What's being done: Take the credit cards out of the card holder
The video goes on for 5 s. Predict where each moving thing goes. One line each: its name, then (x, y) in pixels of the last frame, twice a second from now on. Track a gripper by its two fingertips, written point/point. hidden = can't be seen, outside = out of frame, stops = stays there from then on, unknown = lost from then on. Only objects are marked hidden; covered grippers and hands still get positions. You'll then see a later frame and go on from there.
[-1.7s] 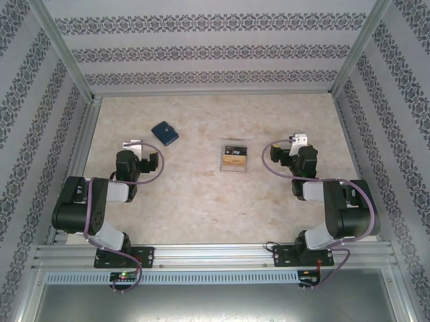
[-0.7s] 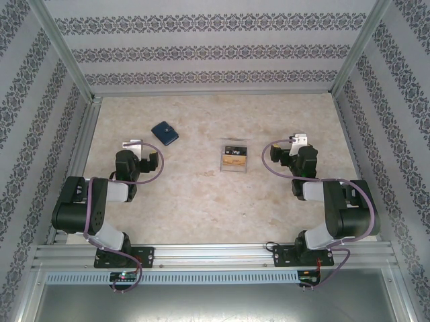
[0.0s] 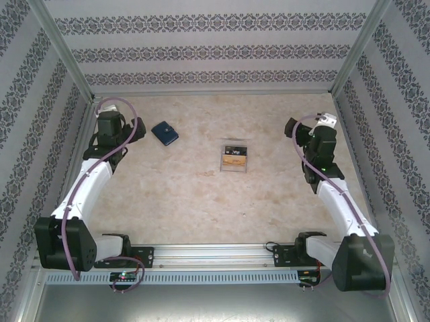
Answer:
dark blue card holder: (165, 133) (167, 134) (169, 134) (177, 155) (190, 189) (196, 198) stops
robot's left gripper: (114, 131)/(137, 122) (139, 135)/(160, 125) (153, 131)/(171, 124) (164, 144)/(180, 141) (180, 185)/(199, 184) (174, 181)/(197, 178) (141, 195)/(163, 183) (138, 201)/(158, 188) (140, 203)/(160, 189) (161, 197)/(174, 190) (183, 188)/(183, 188)
robot's right gripper: (295, 120)/(318, 129) (267, 130)/(288, 137) (259, 138)/(283, 141) (255, 142)/(280, 144) (251, 145)/(274, 149) (225, 160)/(248, 159) (199, 187)/(210, 180) (194, 196)/(202, 190) (193, 196)/(200, 191) (196, 193)/(196, 192) (197, 189)/(198, 189)

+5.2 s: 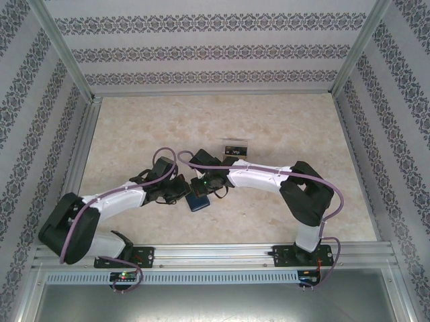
dark blue card holder: (197, 197) (200, 196) (195, 192) (195, 189) (205, 188) (205, 188) (203, 188) (203, 187) (202, 187) (201, 188) (208, 187)
robot's left gripper: (190, 190)/(191, 190) (195, 190)/(195, 190) (170, 180)/(186, 169) (158, 181)/(176, 170) (160, 184)/(180, 173) (176, 182)/(187, 176) (187, 190)/(198, 185) (193, 186)/(207, 181) (191, 186)/(204, 182) (206, 189)/(218, 185) (216, 186)/(227, 183)
robot's right gripper: (197, 190)/(197, 190) (203, 185)/(204, 185) (199, 179)/(199, 179) (196, 171)/(197, 171) (232, 188)/(234, 188) (223, 185)/(228, 185) (224, 187)/(226, 187) (224, 187)/(227, 187) (223, 187)/(226, 187) (222, 188)/(226, 188) (229, 185)/(237, 185)

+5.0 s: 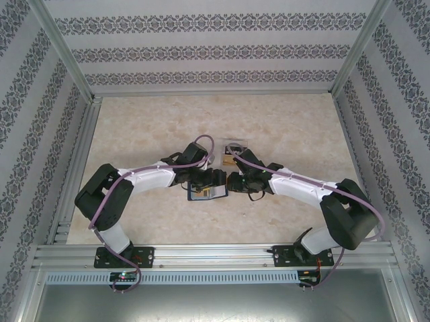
robot's left gripper: (216, 186)/(227, 183) (214, 184)/(226, 181) (223, 185)/(235, 182) (225, 179)/(237, 176) (225, 178)/(237, 175) (217, 175)/(230, 172) (198, 182)/(211, 178) (201, 185)/(213, 180) (198, 184)/(210, 179) (200, 185)/(212, 181) (204, 184)/(217, 178)
robot's right gripper: (229, 185)/(237, 185) (228, 183)/(237, 184) (236, 185)/(245, 186) (234, 186)/(245, 188) (223, 192)/(236, 193) (226, 191)/(232, 192) (227, 192)/(233, 193) stops

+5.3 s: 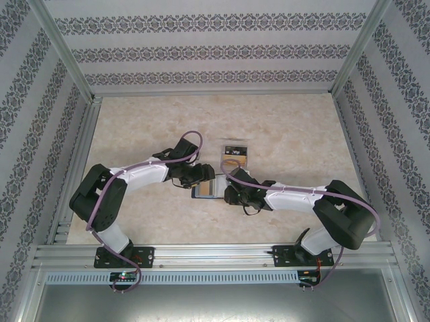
orange credit card: (206, 186) (206, 186) (206, 186) (210, 185) (214, 185) (219, 186) (221, 187) (221, 187) (221, 187) hidden hidden
robot's left gripper: (201, 182)/(214, 177) (200, 184)/(213, 179) (200, 184)/(214, 180) (205, 184)/(219, 180) (215, 185)/(228, 180) (220, 183)/(232, 178) (213, 181)/(220, 178) (211, 183)/(218, 181) (212, 186)/(218, 183) (212, 185)/(218, 183) (204, 180)/(211, 178)
robot's right gripper: (227, 195)/(233, 196) (226, 195)/(232, 196) (226, 196)/(231, 196) (227, 197)/(232, 197) (225, 197)/(231, 197) (230, 194)/(238, 195) (233, 185)/(235, 185) (228, 187)/(230, 188) (228, 188)/(228, 188) (227, 188)/(228, 188) (215, 187)/(219, 187)

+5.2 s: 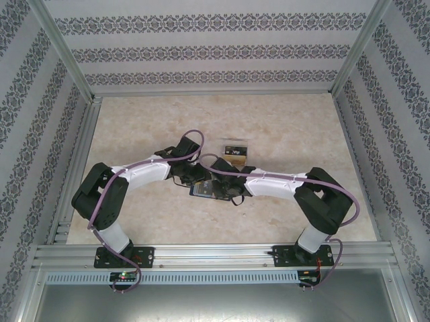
orange credit card: hidden hidden hidden (221, 184) (220, 184) (220, 184) (220, 184) (220, 184) (214, 183) (203, 182) (199, 176)
robot's left gripper: (204, 180)/(210, 178) (202, 185)/(208, 183) (202, 185)/(208, 183) (204, 185)/(210, 183) (211, 184)/(215, 182) (213, 185)/(216, 183) (215, 184)/(218, 182) (216, 183)/(216, 183) (210, 183)/(210, 183) (196, 181)/(196, 180) (194, 174)/(194, 174)
robot's right gripper: (218, 190)/(221, 190) (229, 189)/(233, 189) (231, 186)/(234, 186) (227, 187)/(229, 187) (226, 188)/(228, 188) (226, 188)/(228, 188) (226, 188)/(228, 188) (226, 188)/(228, 188) (225, 188)/(227, 188) (224, 187)/(227, 188) (222, 160)/(230, 160)

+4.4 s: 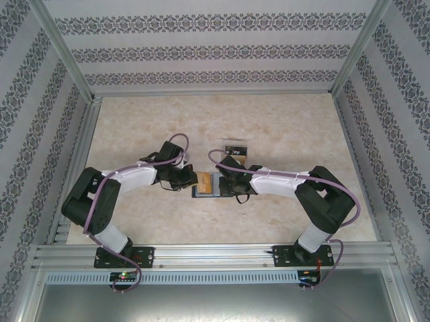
orange credit card: (204, 182) (198, 178) (206, 168) (208, 162) (210, 157) (218, 157) (230, 154) (231, 160) (232, 161) hidden hidden
robot's left gripper: (199, 182)/(199, 182) (193, 176)/(193, 176) (201, 166)/(201, 166) (203, 158)/(203, 158) (202, 157)/(202, 157) (191, 164)/(203, 155) (179, 165)/(194, 157) (172, 164)/(189, 158) stops
robot's right gripper: (225, 188)/(227, 188) (219, 167)/(227, 167) (214, 154)/(220, 155) (211, 158)/(215, 161) (214, 155)/(214, 155) (223, 153)/(223, 154) (235, 151)/(235, 151) (232, 157)/(232, 157) (232, 159)/(232, 158) (231, 160)/(232, 159) (232, 156)/(233, 152)

